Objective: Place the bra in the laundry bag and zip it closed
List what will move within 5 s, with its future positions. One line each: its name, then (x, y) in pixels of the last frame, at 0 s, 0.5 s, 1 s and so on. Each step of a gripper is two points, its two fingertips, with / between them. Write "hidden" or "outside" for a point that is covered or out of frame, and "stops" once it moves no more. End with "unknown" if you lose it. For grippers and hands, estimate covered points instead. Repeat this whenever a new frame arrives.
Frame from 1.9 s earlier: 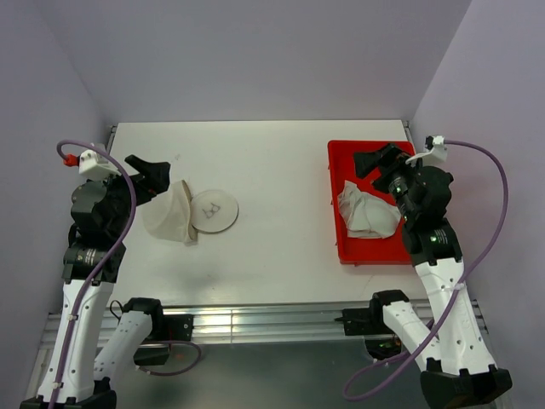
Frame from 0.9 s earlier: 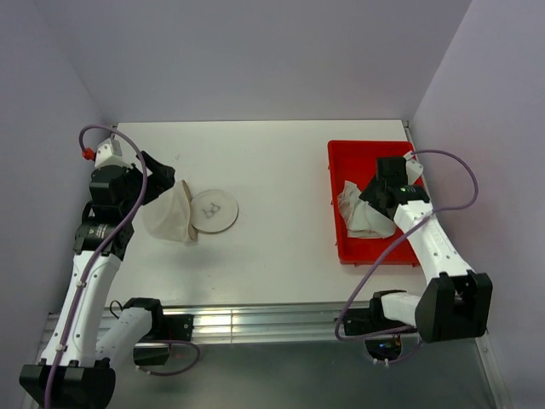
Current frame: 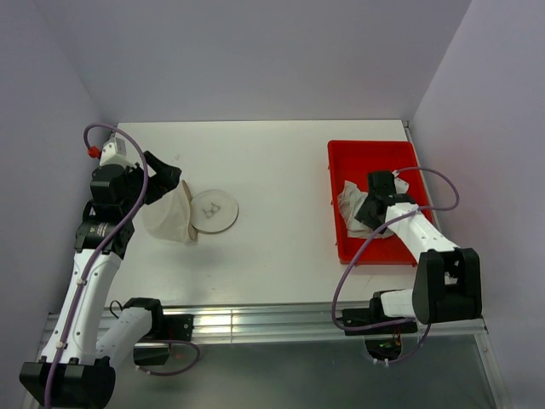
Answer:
pale green bra: (368, 213) (368, 213) (367, 210) (370, 196) (356, 153) (276, 182) (253, 190) (262, 200) (275, 209) (276, 211) (276, 213)
robot's left gripper: (156, 182)/(178, 170) (156, 181)/(179, 169) (158, 181)/(179, 168) (158, 180)/(179, 168) (157, 180)/(179, 168) (157, 180)/(178, 168) (157, 180)/(179, 168) (163, 186)/(183, 172) (187, 202)/(204, 189) (209, 202)/(226, 193) (240, 208)/(252, 204)
robot's right gripper: (362, 221)/(374, 228) (366, 224)/(368, 225) (367, 199)/(367, 199) (379, 138)/(379, 138) (382, 78)/(382, 78) (268, 114)/(268, 114) (256, 144)/(256, 144) (259, 170)/(259, 170) (298, 215)/(304, 215) (286, 212)/(305, 214) (284, 206)/(304, 213)

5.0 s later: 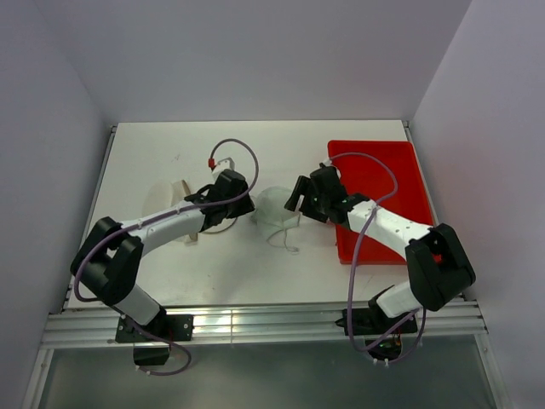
pale green bra: (276, 213) (276, 213) (276, 213) (276, 213) (276, 213) (275, 214) (274, 215) (278, 222) (282, 225) stops
robot's left gripper: (240, 207)/(252, 204) (230, 206)/(240, 202) (233, 209)/(242, 205) (237, 207)/(246, 203) (231, 204)/(239, 200) (232, 205)/(245, 200) (241, 207)/(252, 204) (248, 210)/(258, 207) (252, 222)/(262, 220) (252, 225)/(259, 223) (255, 221)/(257, 221)
robot's right gripper: (285, 206)/(305, 214) (254, 218)/(266, 217) (257, 228)/(267, 226) (259, 228)/(268, 226) (260, 230)/(267, 229) (265, 226)/(265, 226) (273, 208)/(273, 208) (297, 212)/(297, 212) (301, 211)/(301, 211) (300, 211)/(300, 211) (302, 207)/(302, 207)

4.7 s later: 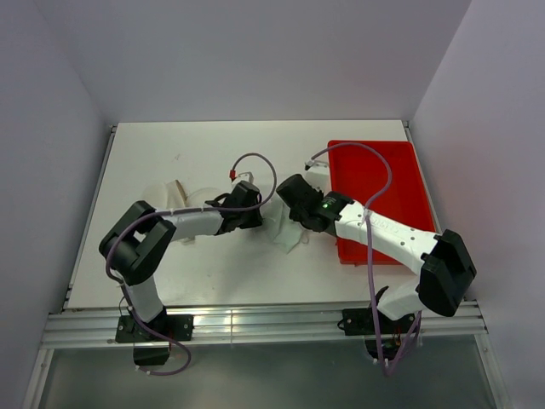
pale green bra: (284, 225) (285, 224) (283, 220) (275, 218) (268, 219) (269, 226) (265, 226) (260, 228) (260, 226) (264, 216) (267, 207)
robot's left gripper: (255, 221)/(261, 220) (255, 220)/(255, 220) (232, 229)/(232, 229) (211, 222)/(211, 222) (189, 215)/(189, 215) (189, 219)/(189, 219) (188, 231)/(188, 231) (194, 238)/(196, 237) (203, 223)/(213, 219) (230, 228)/(234, 226) (241, 227)/(244, 226)
robot's right gripper: (301, 209)/(301, 209) (304, 204)/(304, 204) (316, 201)/(316, 201) (322, 205)/(322, 205) (319, 217)/(320, 217) (307, 218)/(324, 221) (288, 212)/(306, 217) (289, 228)/(306, 233) (293, 227)/(299, 229) (302, 216)/(302, 216) (297, 198)/(297, 198)

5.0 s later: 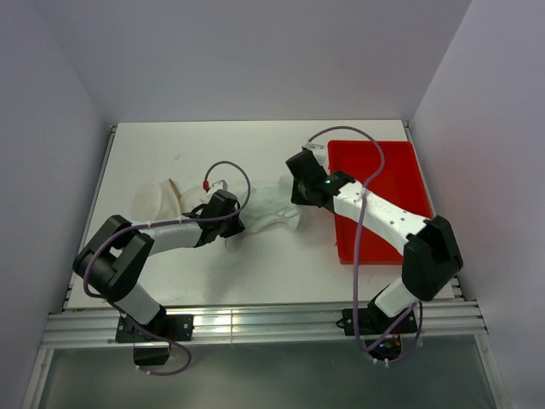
robot's left gripper: (241, 227)/(243, 226) (245, 225)/(247, 224) (245, 225)/(245, 225) (233, 215)/(233, 214) (237, 212)/(239, 211) (241, 211)/(244, 211) (247, 207)/(247, 207) (248, 205)/(248, 205) (250, 205)/(250, 205) (255, 209)/(255, 209) (260, 215)/(260, 215)
robot's right gripper: (298, 197)/(298, 197) (289, 201)/(293, 201) (265, 197)/(279, 198) (243, 192)/(257, 194) (271, 202)/(286, 207) (276, 209)/(294, 216) (266, 204)/(282, 213) (262, 203)/(276, 213) stops

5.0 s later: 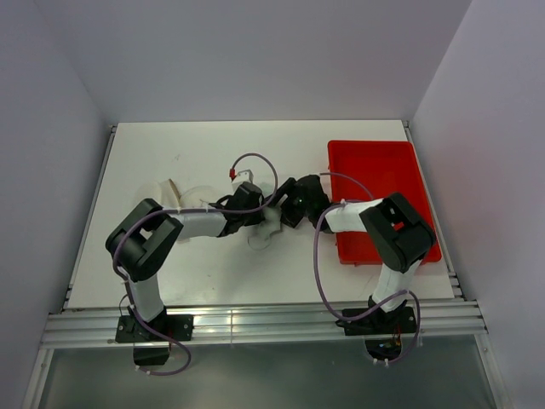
robot's left gripper: (261, 216)/(261, 216) (261, 218)/(261, 218) (256, 224)/(256, 224) (247, 226)/(247, 226) (245, 225)/(245, 225) (246, 226)/(246, 226) (246, 218)/(251, 216) (246, 222)/(255, 218) (250, 233)/(257, 229) (252, 230)/(259, 225) (250, 235)/(257, 230)
robot's right gripper: (262, 201)/(274, 216) (260, 205)/(272, 219) (270, 201)/(285, 215) (266, 206)/(288, 215) (268, 213)/(292, 220) (260, 205)/(287, 209) (259, 213)/(285, 217) (261, 218)/(287, 223) (256, 218)/(281, 223) stops

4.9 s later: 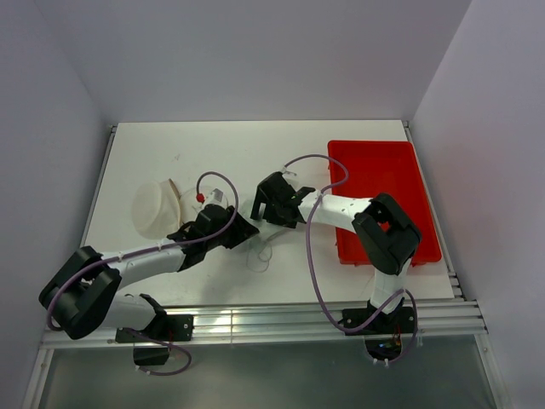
robot's left gripper: (250, 235)/(257, 230) (253, 230)/(253, 230) (248, 229)/(250, 227) (247, 231)/(253, 227) (250, 233)/(255, 230) (250, 230)/(250, 230) (234, 230)/(234, 230) (226, 230)/(226, 230) (219, 219)/(225, 215) (229, 236)/(229, 236) (240, 220)/(240, 220)
robot's right gripper: (255, 217)/(280, 223) (255, 218)/(280, 224) (256, 219)/(281, 225) (256, 219)/(281, 225) (256, 219)/(281, 225) (257, 219)/(281, 225) (261, 216)/(285, 223) (269, 210)/(291, 217) (269, 214)/(290, 221) (264, 213)/(282, 219) (255, 210)/(270, 216)

